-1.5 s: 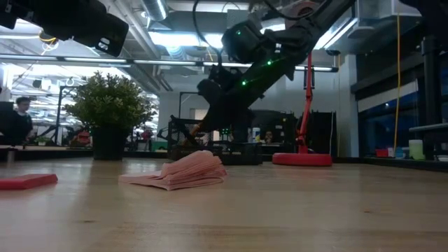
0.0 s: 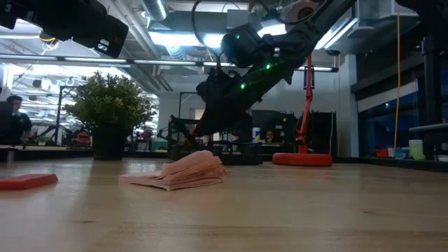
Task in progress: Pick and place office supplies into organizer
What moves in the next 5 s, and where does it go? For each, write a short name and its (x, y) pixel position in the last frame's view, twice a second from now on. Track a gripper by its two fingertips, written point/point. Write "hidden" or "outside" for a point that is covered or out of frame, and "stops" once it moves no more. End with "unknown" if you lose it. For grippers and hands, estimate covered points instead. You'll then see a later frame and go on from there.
red eraser: (24, 181) (24, 181) (24, 181) (24, 181) (24, 181) (24, 181) (24, 181) (24, 181) (21, 181) (18, 181) (11, 182)
robot's left gripper: (117, 31)/(116, 30) (124, 35)/(123, 34) (127, 37)/(126, 37) (120, 43)/(120, 43) (112, 22)/(111, 22) (94, 77)/(71, 78) (68, 134)/(26, 142) (53, 164)/(7, 172) (50, 170)/(6, 175) (61, 178)/(20, 182) (40, 182)/outside
robot's right gripper: (195, 128)/(203, 130) (216, 86)/(221, 87) (254, 68)/(255, 69) (268, 67)/(268, 67) (269, 64)/(269, 65) (271, 61)/(271, 62) (271, 59)/(271, 61) (277, 40)/(277, 42) (282, 33)/(281, 35) (279, 43)/(279, 45) (277, 50)/(277, 52)

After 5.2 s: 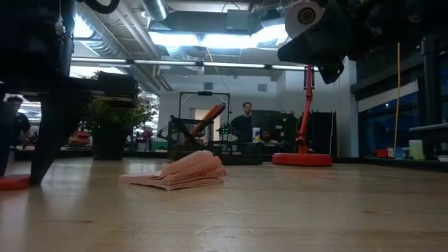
red eraser: (8, 182) (32, 142) (55, 101) (89, 79) (142, 84) (183, 93) (199, 112) (197, 128) (195, 133) (194, 140) (195, 141)
robot's left gripper: (29, 183)/outside (26, 183)/(1, 184) (44, 140)/(21, 141) (103, 69)/(86, 66) (152, 66)/(141, 62) (189, 94)/(184, 93) (199, 105)/(198, 105) (194, 125)/(195, 126) (191, 134)/(192, 136) (188, 145)/(189, 147) (191, 133)/(192, 137)

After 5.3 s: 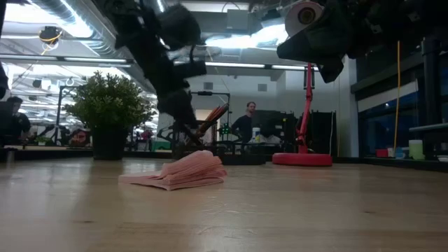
robot's left gripper: (195, 122)/(196, 127) (194, 70)/(193, 70) (195, 55)/(195, 55) (177, 45)/(177, 45) (149, 45)/(149, 45) (148, 47)/(147, 46) stops
robot's right gripper: (276, 48)/(276, 49) (279, 56)/(278, 57) (273, 61)/(272, 62) (260, 49)/(259, 50) (247, 30)/(246, 30) (234, 72)/(234, 72) (222, 113)/(219, 115) (222, 122)/(213, 123) (218, 139)/(207, 137) (222, 168)/(207, 166) (222, 173)/(206, 170)

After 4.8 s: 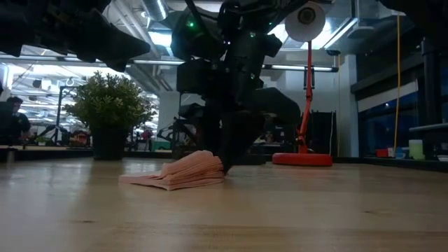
pink eraser: hidden hidden (215, 173) (216, 172) (216, 172) (208, 128) (209, 107) (204, 92) (203, 90) (205, 92) (203, 117)
robot's left gripper: (149, 49)/(149, 49) (149, 49)/(149, 49) (149, 49)/(149, 49) (149, 49)/(149, 49) (149, 49)/(149, 49) (149, 49)/(149, 49) (148, 52)/(148, 51) (148, 53)/(148, 53) (151, 55)/(150, 55) (155, 63)/(155, 63) (155, 63)/(155, 63)
robot's right gripper: (217, 172)/(201, 168) (231, 174)/(214, 172) (222, 172)/(209, 171) (216, 171)/(211, 170) (216, 170)/(211, 170) (210, 125)/(205, 125) (216, 93)/(213, 95) (203, 87)/(202, 88) (201, 80)/(201, 81) (204, 88)/(205, 89) (203, 94)/(205, 95)

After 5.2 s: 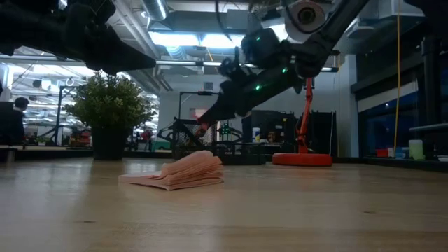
robot's right gripper: (199, 115)/(201, 115) (198, 128)/(200, 127) (201, 132)/(203, 131) (200, 132)/(204, 130) (198, 110)/(201, 109) (204, 81)/(204, 82) (215, 64)/(209, 66) (209, 80)/(197, 82) (200, 140)/(181, 137) (200, 147)/(180, 141) (203, 172)/(184, 165)

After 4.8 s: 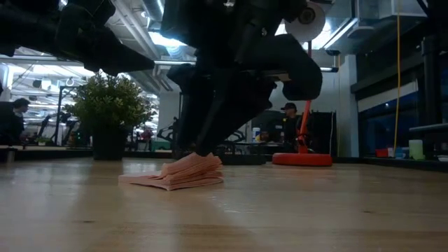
robot's right gripper: (198, 150)/(180, 144) (203, 174)/(184, 166) (200, 173)/(187, 167) (192, 169)/(190, 167) (193, 169)/(188, 166) (202, 173)/(191, 162) (200, 169)/(192, 158) (197, 171)/(192, 162) (195, 175)/(190, 165) (191, 170)/(191, 170) (193, 168)/(193, 167)

